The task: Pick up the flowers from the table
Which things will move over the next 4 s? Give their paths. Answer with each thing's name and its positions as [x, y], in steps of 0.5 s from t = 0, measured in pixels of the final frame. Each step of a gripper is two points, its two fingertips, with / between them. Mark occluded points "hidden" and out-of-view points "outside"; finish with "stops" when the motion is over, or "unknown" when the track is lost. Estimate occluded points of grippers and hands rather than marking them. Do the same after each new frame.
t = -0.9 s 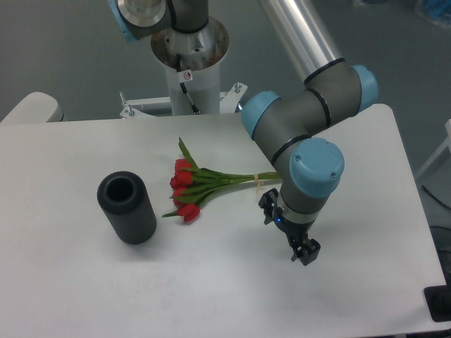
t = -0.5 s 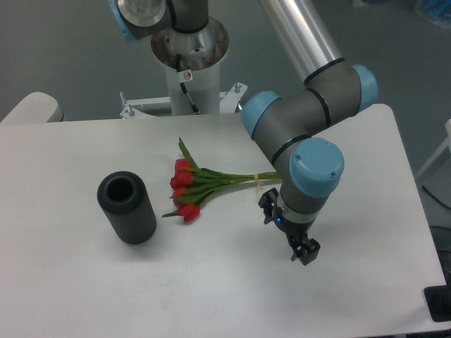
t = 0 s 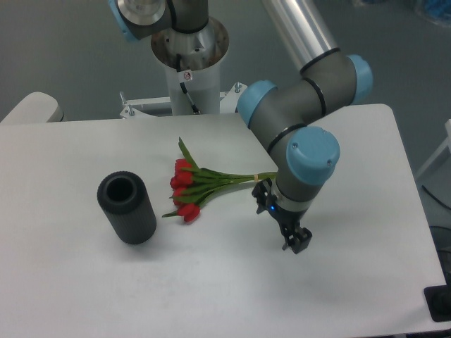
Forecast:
bouquet of red tulips: [220, 183] [220, 183] [220, 183] [220, 183] [220, 183] [223, 185] [234, 188] [253, 201] [265, 221]
gripper: [286, 246]/[262, 214] [249, 216]/[232, 183] [234, 203]/[222, 171] [227, 197]/[218, 166] [228, 195]/[219, 163] [226, 185]/[223, 177] [237, 190]/[235, 185] [259, 199]/[257, 196] [271, 217]/[270, 215]

